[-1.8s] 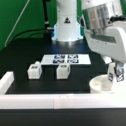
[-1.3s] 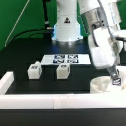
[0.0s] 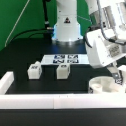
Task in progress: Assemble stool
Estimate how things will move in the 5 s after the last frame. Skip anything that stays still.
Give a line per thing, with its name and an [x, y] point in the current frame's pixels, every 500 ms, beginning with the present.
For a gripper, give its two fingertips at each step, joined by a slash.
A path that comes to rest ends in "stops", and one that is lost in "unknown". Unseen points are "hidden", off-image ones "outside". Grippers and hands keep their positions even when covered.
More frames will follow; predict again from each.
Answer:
gripper: outside/[120, 77] outside/[122, 72] [122, 59]/outside [122, 60]/outside [112, 59]/[124, 63] [87, 60]/[103, 60] [76, 67]/[96, 64] [63, 74]/[85, 69] [52, 68]/[73, 64] [53, 67]/[73, 63] [50, 70]/[70, 69]

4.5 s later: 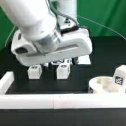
white tagged stool leg: [63, 70] [63, 70] [63, 70] [63, 70] [63, 70] [63, 70] [65, 68] [70, 59] [76, 58] [81, 57] [85, 57]
gripper: [53, 67]/[73, 63] [50, 70]/[70, 69] [51, 71]/[70, 70] [53, 71]/[71, 72] [54, 71]/[71, 72] [58, 71]/[67, 72] [59, 70]/[68, 71] [66, 59]/[76, 59] [76, 50]/[88, 49] [76, 51]/[89, 50] [97, 56]/[110, 54]

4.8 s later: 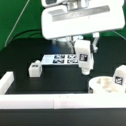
white tagged stool leg: [119, 79] [121, 79] [122, 79] [122, 79] [122, 78] [123, 79] [122, 78] [120, 79] stops
white tagged stool leg: [84, 56] [85, 59] [87, 62] [89, 65] [94, 70] [96, 69] [95, 74] [93, 76] stops
gripper: [78, 53]/[91, 52] [99, 57]/[112, 55] [81, 60]/[94, 59] [81, 61]/[93, 60] [88, 67]/[100, 65] [89, 67]/[101, 65] [89, 72]/[101, 70] [88, 72]/[100, 71] [82, 73]/[106, 70] [84, 71]/[109, 67] [85, 59]/[110, 54]

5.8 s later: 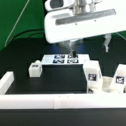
round white stool seat: [105, 89] [105, 89] [105, 89] [105, 89] [105, 89] [96, 89] [88, 89] [91, 89] [103, 88] [108, 88] [108, 88]
white tagged stool leg: [120, 79] [120, 79] [120, 79] [120, 79] [120, 79] [111, 75] [100, 71] [100, 70] [115, 71] [120, 72] [119, 71]
white tagged stool leg: [93, 76] [93, 76] [93, 76] [93, 76] [93, 76] [92, 76] [91, 76] [94, 76] [103, 76] [107, 77] [108, 76]
gripper: [76, 56]/[101, 53] [76, 58]/[96, 54] [94, 66]/[102, 60] [97, 69]/[100, 61] [95, 76]/[99, 67] [93, 77]/[98, 68] [94, 75]/[97, 70] [93, 74]/[101, 70] [100, 75]/[113, 73] [100, 75]/[114, 75] [101, 73]/[112, 75]

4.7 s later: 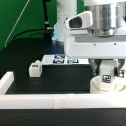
white tagged stool leg: [120, 72] [118, 70] [115, 70] [106, 70] [103, 70] stops
white tagged stool leg: [107, 77] [108, 76] [113, 76] [121, 76] [119, 75] stops
gripper: [100, 74]/[114, 75] [100, 72]/[108, 74] [106, 71]/[111, 75] outside/[124, 75] outside/[124, 76] [125, 56]/outside [119, 57]/outside [116, 60]/outside [115, 62]/outside [117, 64]/outside [115, 69]/outside

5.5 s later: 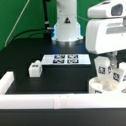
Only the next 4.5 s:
white tagged stool leg: [119, 76] [120, 77] [120, 77] [122, 77] [121, 77] [120, 77] [119, 77] [120, 77] [120, 78] [118, 78]
gripper: [117, 67]/[125, 65] [115, 67]/outside [115, 66]/outside [118, 66]/outside [118, 66]/outside [114, 70]/outside [108, 70]/outside [113, 71]/outside [113, 70]/outside [110, 69]/[117, 72]

